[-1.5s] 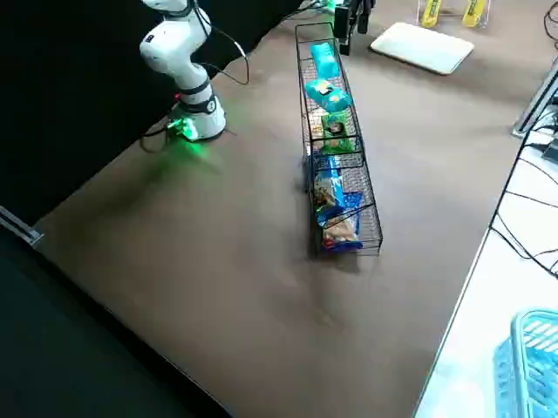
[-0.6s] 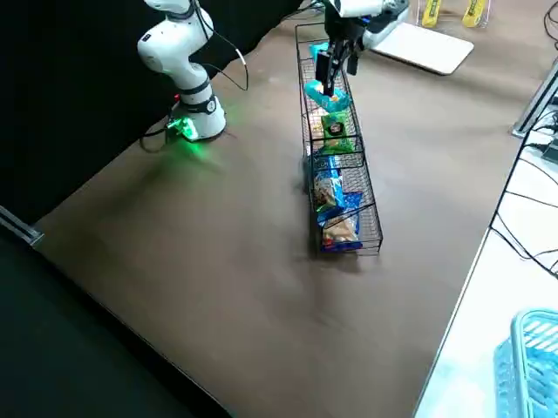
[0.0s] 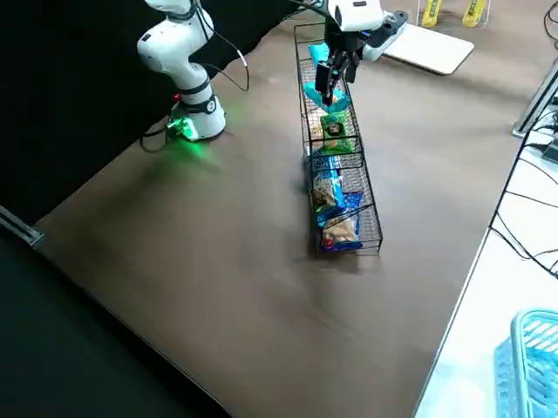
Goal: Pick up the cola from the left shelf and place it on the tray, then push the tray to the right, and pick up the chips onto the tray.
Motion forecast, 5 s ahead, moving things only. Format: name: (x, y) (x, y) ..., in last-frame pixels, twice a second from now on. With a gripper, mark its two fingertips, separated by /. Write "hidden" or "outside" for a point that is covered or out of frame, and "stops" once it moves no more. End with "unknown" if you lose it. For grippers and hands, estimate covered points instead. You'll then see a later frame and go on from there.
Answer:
teal chips bag: (327, 97) (327, 96) (328, 96) (328, 96) (328, 96) (328, 96) (328, 96) (328, 94) (328, 94) (328, 94) (324, 61)
left gripper: (326, 104)/(350, 81) (326, 100)/(347, 78) (326, 97)/(345, 74) (326, 98)/(343, 75) (325, 99)/(341, 76) (325, 101)/(339, 79) (324, 103)/(336, 81) (324, 109)/(335, 87) (325, 108)/(333, 91) (326, 106)/(331, 94) (323, 71)/(328, 61)

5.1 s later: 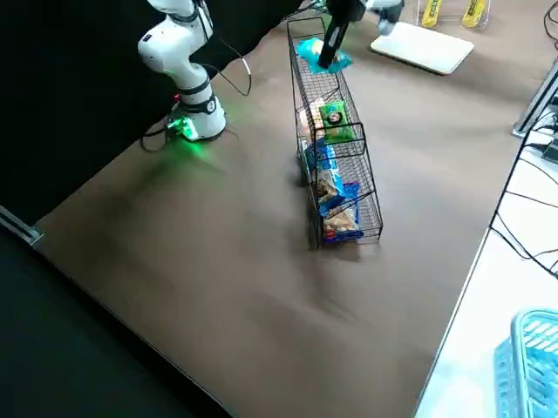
teal chips bag: (323, 56) (343, 32) (360, 13) (366, 16) (371, 20) (375, 24) (376, 29) (378, 33) (381, 35) (382, 40) (381, 48)
red cola bottle: hidden hidden (440, 21) (436, 25) (433, 28) (431, 30) (431, 30) (431, 31) (432, 34) (426, 43) (411, 60)
white tray: (422, 48) (422, 48) (422, 48) (422, 48) (422, 48) (422, 48) (422, 48) (422, 49) (423, 51) (416, 61) (402, 78)
left gripper: (323, 66)/(328, 56) (342, 43)/(347, 33) (359, 24)/(363, 14) (364, 26)/(369, 17) (369, 28)/(374, 19) (372, 32)/(378, 23) (374, 38)/(380, 28) (377, 43)/(382, 33) (380, 45)/(384, 35) (381, 50)/(386, 40) (381, 58)/(386, 48)
right gripper: outside outside (442, 2)/(451, 3) (438, 1)/(452, 3) (433, 1)/(454, 3) (431, 7)/(451, 10) (433, 21)/(443, 23) (434, 30)/(438, 32) (434, 30)/(438, 32) (427, 37)/(431, 39) (414, 53)/(418, 54)

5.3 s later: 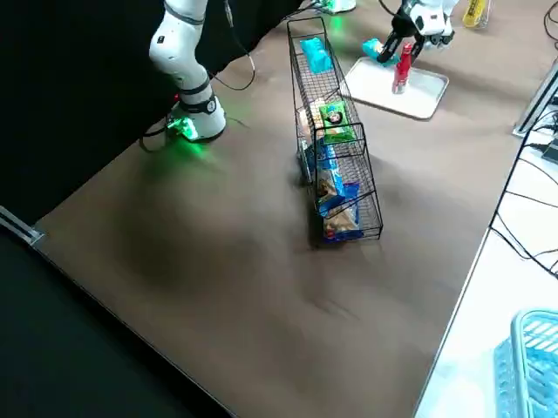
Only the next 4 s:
teal chips bag: (381, 52) (384, 66) (384, 81) (383, 90) (381, 96) (378, 100) (375, 104) stops
red cola bottle: (403, 69) (396, 76) stops
left gripper: (381, 62)/(386, 52) (385, 75)/(389, 66) (385, 91)/(390, 81) (385, 99)/(389, 89) (385, 103)/(389, 93) (388, 101)/(393, 87) (390, 96)/(396, 78) (383, 70)/(391, 53) (376, 44)/(385, 27)

